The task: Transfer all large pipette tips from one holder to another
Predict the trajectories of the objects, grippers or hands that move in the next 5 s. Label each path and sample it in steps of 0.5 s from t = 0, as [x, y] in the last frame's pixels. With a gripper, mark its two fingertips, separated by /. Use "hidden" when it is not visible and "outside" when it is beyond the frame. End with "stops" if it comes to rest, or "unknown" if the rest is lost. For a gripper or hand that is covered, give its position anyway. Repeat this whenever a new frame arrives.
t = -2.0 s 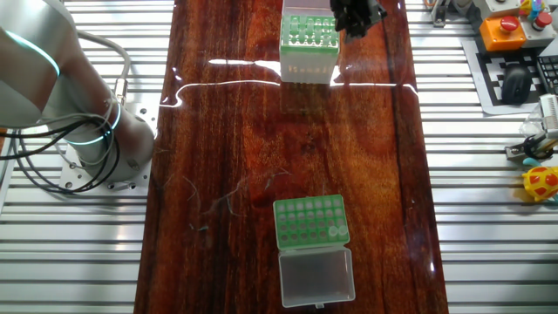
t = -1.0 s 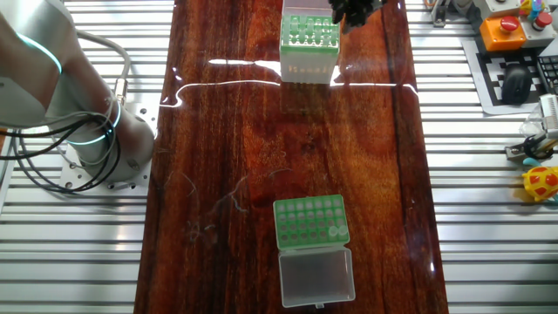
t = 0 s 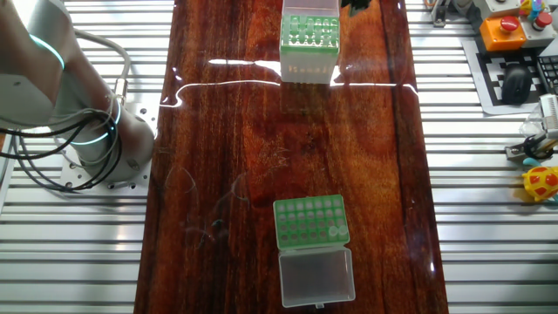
gripper: [344, 8]/[349, 14] [345, 7]/[351, 13] [345, 15]/[350, 22] [341, 25]/[346, 32] [338, 26]/[342, 33] [339, 26]/[342, 33] [338, 26]/[341, 34] [338, 27]/[341, 34] stops

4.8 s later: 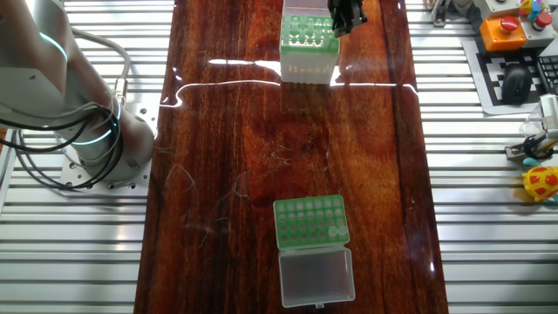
large clear pipette tip: [332, 45] [334, 40] [334, 28] [334, 25] [334, 25] [334, 25] [334, 23] [333, 19] [328, 12] [323, 5] [326, 3]
gripper: [335, 30]/[337, 35] [338, 20]/[340, 23] [340, 2]/[342, 5] [339, 2]/[341, 5] [339, 2]/[342, 5] [340, 2]/[342, 4] [339, 2]/[342, 4] outside/[342, 2] outside stops

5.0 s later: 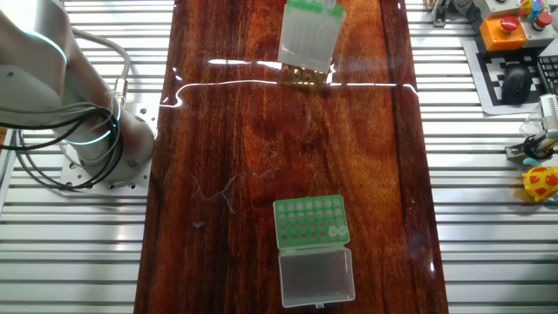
large clear pipette tip: [326, 3] [326, 3] [326, 3] [327, 3] [327, 9] [315, 37] [317, 38] [315, 81] [315, 119] [322, 140] [323, 150]
gripper: outside outside outside outside outside [319, 20]/[322, 24] [321, 21]/[324, 25] [322, 53]/[325, 57] [317, 92]/[321, 96] [320, 113]/[324, 117] [327, 132]/[330, 136]

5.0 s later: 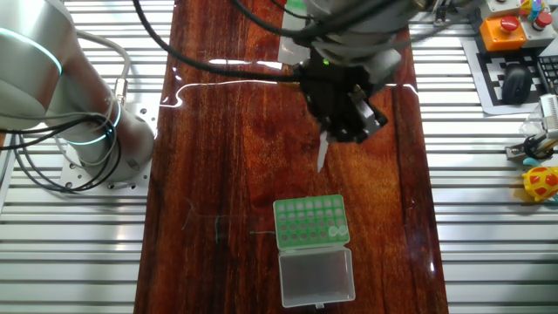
large clear pipette tip: [323, 150] [324, 153] [326, 166] [328, 178] [335, 199] [332, 206] [323, 204] [314, 208] [308, 212] [305, 215] [303, 218]
gripper: [327, 132]/[330, 136] [327, 131]/[331, 136] [332, 162]/[336, 167] [330, 165]/[334, 170] [338, 188]/[341, 193] [338, 192]/[342, 197] [327, 189]/[331, 193] [317, 192]/[320, 196] [309, 195]/[313, 200] [306, 200]/[309, 205] [302, 201]/[306, 206]

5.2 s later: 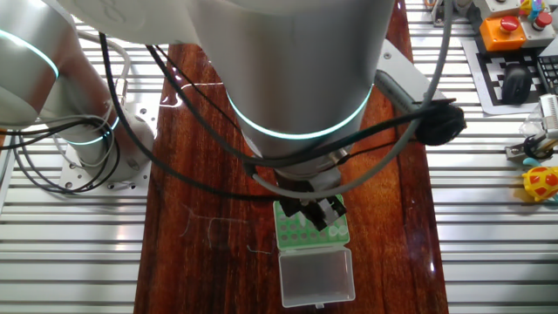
gripper: [303, 203]/[306, 207] [307, 203]/[310, 207] [312, 196]/[320, 207] [321, 179]/[335, 197] [324, 182]/[331, 194] [325, 183]/[332, 195] [324, 182]/[332, 192] [337, 129]/[344, 139] [338, 97]/[344, 106] [339, 73]/[347, 82] [339, 38]/[351, 52]

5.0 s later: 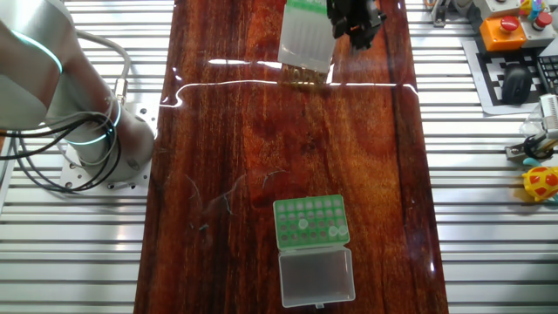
gripper: [339, 36]/[351, 50] [339, 32]/[348, 42] outside/[350, 10] outside/[347, 2] outside outside outside/[348, 0] outside/[346, 0] [343, 2]/[348, 8] [344, 7]/[349, 13] [341, 9]/[346, 15]

